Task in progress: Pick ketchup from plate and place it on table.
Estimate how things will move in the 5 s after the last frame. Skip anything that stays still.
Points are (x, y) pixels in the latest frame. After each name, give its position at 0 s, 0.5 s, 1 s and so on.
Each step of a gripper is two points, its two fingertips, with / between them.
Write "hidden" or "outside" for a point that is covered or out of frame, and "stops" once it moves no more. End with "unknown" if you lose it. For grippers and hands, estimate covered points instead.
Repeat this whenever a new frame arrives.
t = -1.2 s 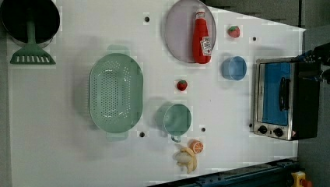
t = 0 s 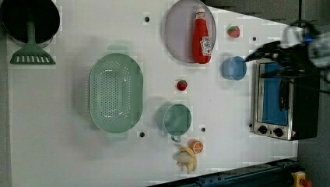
red ketchup bottle: (202, 38) (202, 38) (201, 36) (200, 32) (200, 29) (202, 31) (218, 34) (233, 50) (247, 68) (240, 82) (223, 86)
black robot gripper: (244, 60)/(260, 76) (215, 56)/(232, 64) (201, 49)/(219, 53) (191, 45)/(209, 47) (188, 42)/(203, 44) (191, 43)/(202, 45) (206, 46)/(217, 49) (221, 62)/(231, 65) (234, 79)/(243, 83) (227, 92)/(238, 95) (216, 92)/(230, 97)

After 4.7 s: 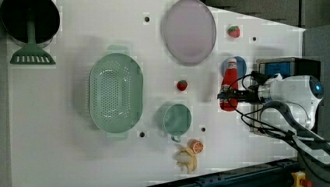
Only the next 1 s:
red ketchup bottle: (229, 87) (219, 85) (216, 82)
black robot gripper: (217, 96)/(228, 99) (217, 88)/(232, 94) (237, 67)/(253, 79)

